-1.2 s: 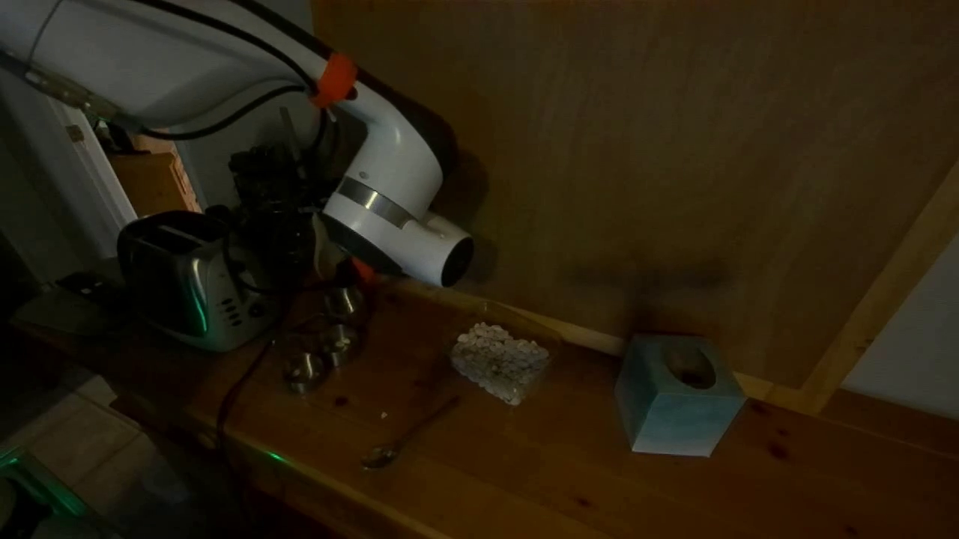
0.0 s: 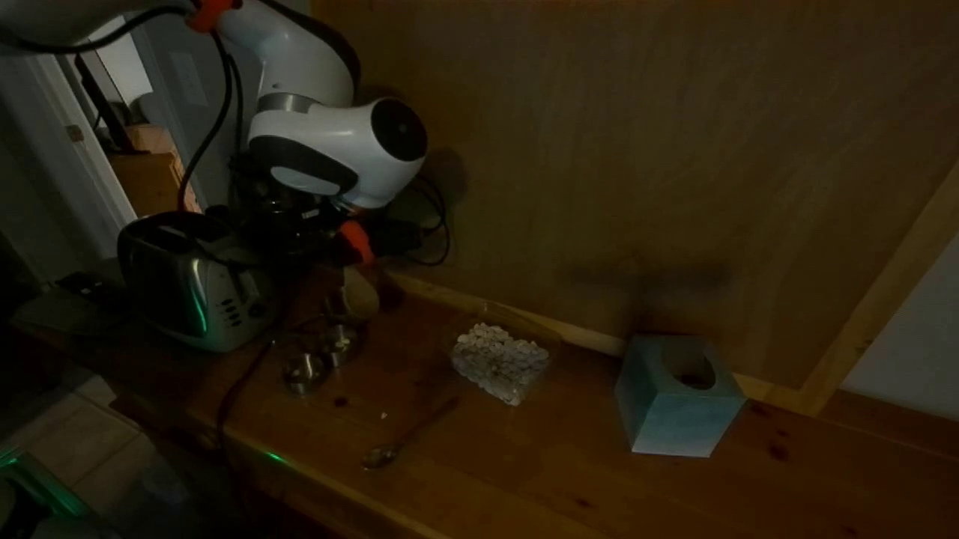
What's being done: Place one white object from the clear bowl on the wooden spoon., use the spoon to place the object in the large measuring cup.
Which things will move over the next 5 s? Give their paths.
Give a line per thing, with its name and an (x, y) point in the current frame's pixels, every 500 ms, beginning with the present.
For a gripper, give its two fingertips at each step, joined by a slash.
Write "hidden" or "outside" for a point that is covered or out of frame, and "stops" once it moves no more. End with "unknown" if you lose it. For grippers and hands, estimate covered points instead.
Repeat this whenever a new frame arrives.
wooden spoon: (352, 281) (375, 304) (393, 334) (390, 356) (388, 367) (388, 381) (391, 386) stops
gripper: (333, 229)/(326, 230) (362, 260)/(354, 261) (392, 298)/(385, 299) (393, 322)/(385, 322) (393, 331)/(385, 331) (394, 345)/(386, 345) (397, 349)/(389, 348) (403, 354)/(395, 353) (410, 355)/(385, 354) (422, 336)/(373, 338) (425, 295)/(374, 302)

